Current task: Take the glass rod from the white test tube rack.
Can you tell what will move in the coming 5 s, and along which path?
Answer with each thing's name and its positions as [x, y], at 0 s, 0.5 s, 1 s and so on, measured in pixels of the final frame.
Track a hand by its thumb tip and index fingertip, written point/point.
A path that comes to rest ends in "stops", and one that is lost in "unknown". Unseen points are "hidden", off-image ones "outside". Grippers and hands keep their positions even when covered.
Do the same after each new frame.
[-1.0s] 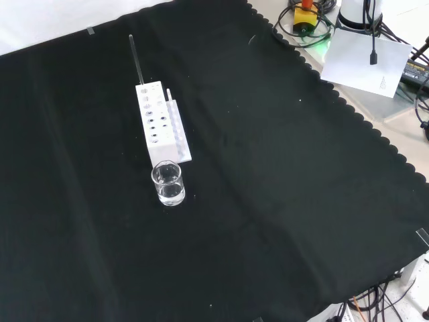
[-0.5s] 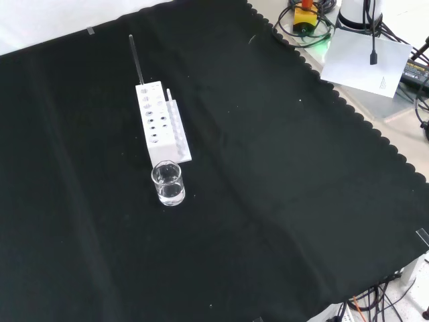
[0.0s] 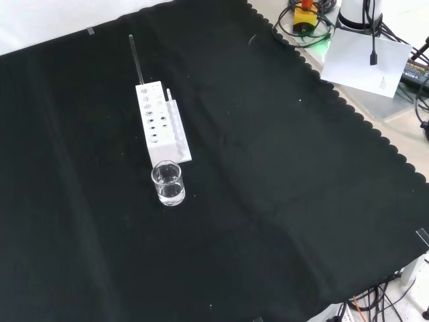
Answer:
white robot hand: outside outside outside outside outside outside [133, 12]/[84, 2] [139, 28]/[88, 15] [140, 38]/[94, 31] [141, 43]/[104, 39] [142, 45]/[114, 44]

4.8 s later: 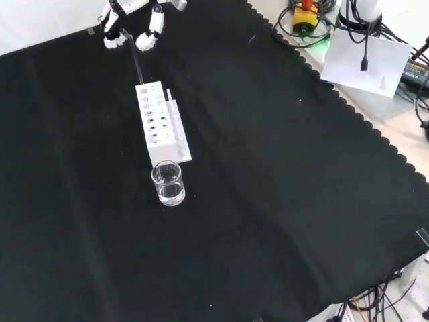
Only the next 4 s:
glass rod: [140, 74] [140, 74] [140, 74] [137, 74] [137, 74] [139, 74] [139, 65] [138, 55] [137, 44]
white robot hand: [141, 46]/[111, 44] [142, 45]/[119, 44] [140, 47]/[120, 47] [135, 49]/[120, 50] [135, 50]/[122, 51] [138, 50]/[126, 50] [141, 38]/[128, 36] [144, 23]/[130, 20] [147, 9]/[133, 6]

